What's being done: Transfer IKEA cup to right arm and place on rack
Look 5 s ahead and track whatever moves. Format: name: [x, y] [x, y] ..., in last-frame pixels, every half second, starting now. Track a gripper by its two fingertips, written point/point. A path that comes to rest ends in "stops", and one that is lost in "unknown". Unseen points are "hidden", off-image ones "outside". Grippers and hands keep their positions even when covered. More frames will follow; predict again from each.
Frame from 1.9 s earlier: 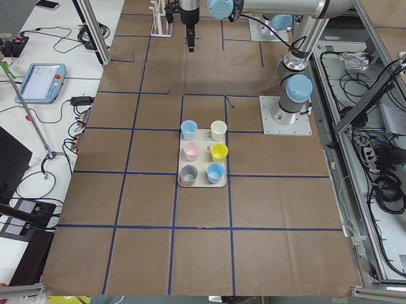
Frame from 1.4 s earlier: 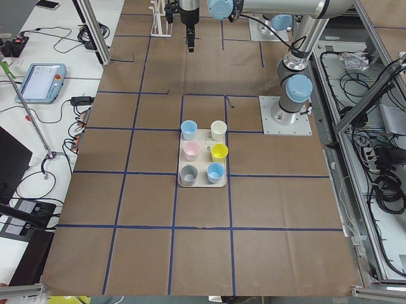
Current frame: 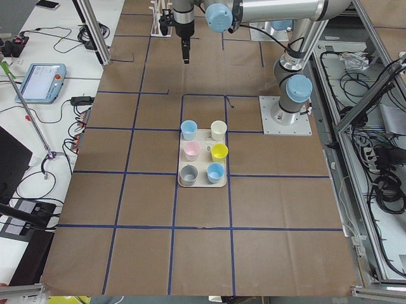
light blue cup: [189, 130] [189, 130] [189, 130] [189, 130] [189, 130] [189, 130] [190, 130] [189, 128] [184, 124] [177, 117] [165, 101]
robot's left gripper: [187, 63]/[187, 50] [184, 95]/[186, 80] [185, 111]/[187, 96] [186, 122]/[187, 108] [191, 126]/[191, 112] [196, 130]/[195, 115] [195, 131]/[194, 118] [192, 131]/[192, 126] [188, 125]/[188, 125] [178, 112]/[178, 112] [162, 97]/[163, 97]

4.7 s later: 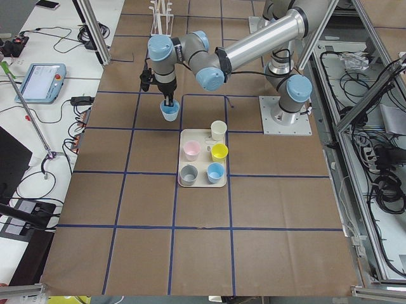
light blue cup: [170, 110] [160, 91] [150, 73] [143, 55] [157, 45] [170, 36] [173, 34] [175, 31] stops
robot's left gripper: [171, 105]/[171, 104] [154, 88]/[154, 87] [141, 73]/[141, 73] [150, 49]/[150, 49] [166, 40]/[167, 39] [176, 33]/[177, 32] [180, 28]/[181, 28] [183, 26]/[183, 26] stops
robot's right gripper: outside outside [195, 6]/[196, 7] [188, 6]/[191, 12] [185, 10]/[191, 19] [187, 10]/[193, 21] [184, 10]/[192, 21] [185, 7]/[192, 19] [184, 12]/[191, 24] [181, 14]/[189, 26] [178, 13]/[186, 26]

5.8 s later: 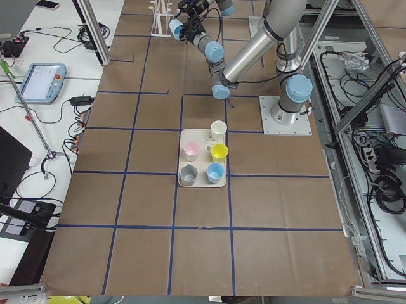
robot's left gripper: [183, 25]/[183, 25] [183, 25]/[183, 25] [183, 25]/[183, 25] [183, 25]/[183, 24] [180, 25]/[184, 22] [175, 31]/[185, 22] [173, 46]/[183, 33] [169, 56]/[179, 40] [159, 63]/[165, 46] [158, 68]/[159, 51] [171, 56]/[169, 41]
robot's right gripper: [176, 19]/[184, 31] [175, 23]/[183, 35] [173, 24]/[181, 36] [173, 27]/[180, 37] [173, 28]/[179, 36] [173, 28]/[179, 36] [173, 28]/[179, 36] [171, 25]/[177, 33] [164, 9]/[169, 17] outside/[162, 2] outside

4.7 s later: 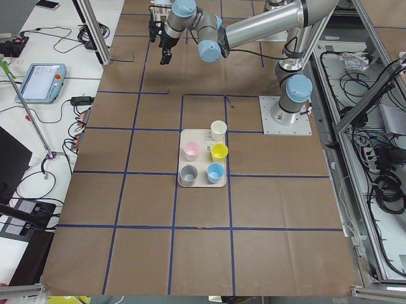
light blue cup: hidden hidden hidden hidden hidden [149, 3] [150, 6] [151, 10] [152, 13] stops
robot's left gripper: [162, 63]/[161, 48] [182, 53]/[180, 39] [192, 49]/[190, 36] [194, 51]/[193, 38] [195, 53]/[194, 39] [196, 53]/[195, 40] [198, 58]/[197, 44] [208, 74]/[207, 60] [220, 96]/[218, 82] [220, 110]/[220, 95] [222, 119]/[221, 104]
robot's right gripper: outside outside outside outside [144, 0]/outside [146, 3]/outside [147, 6]/[147, 1] [148, 7]/[148, 0] [148, 4]/outside outside outside

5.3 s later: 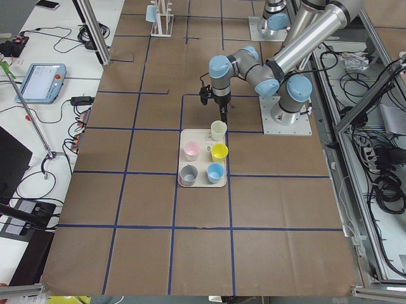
cream cup: [218, 130] [218, 130] [218, 130] [217, 130] [215, 128] [212, 126] [190, 111] [162, 94] [135, 76] [147, 58] [162, 41]
robot's left gripper: [225, 121]/[224, 107] [221, 125]/[221, 111] [218, 129]/[218, 115] [218, 130]/[218, 117] [219, 128]/[219, 124] [215, 122]/[215, 122] [196, 103]/[196, 103] [158, 89]/[158, 89] [138, 70]/[139, 69] [145, 60]/[145, 59] [166, 40]/[167, 40]
robot's right gripper: outside [161, 5]/[162, 11] [164, 8]/[165, 16] [164, 10]/[167, 18] [164, 10]/[167, 19] [164, 11]/[167, 19] [165, 10]/[167, 19] [165, 10]/[167, 19] [165, 10]/[169, 20] [165, 6]/[170, 19] outside/[169, 15]

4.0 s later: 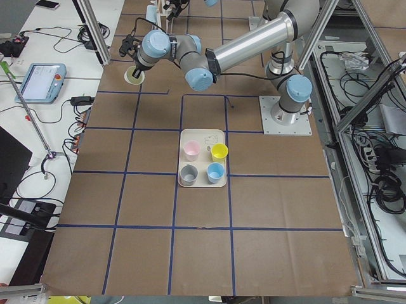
cream cup: [134, 75] [148, 57] [163, 40] [169, 35] [173, 35] stops
robot's left gripper: [138, 69]/[138, 69] [146, 59]/[146, 58] [167, 39]/[168, 39] [185, 26]/[185, 26] [185, 30]/[185, 30] [181, 34]/[182, 33] stops
robot's right gripper: [165, 10]/[169, 20] [165, 6]/[170, 19] outside/[169, 15] [163, 4]/[169, 21] [166, 10]/[172, 26] [169, 12]/[174, 28] [169, 14]/[174, 30] [167, 20]/[172, 36] [167, 22]/[172, 38] [167, 23]/[172, 39] [167, 26]/[173, 42]

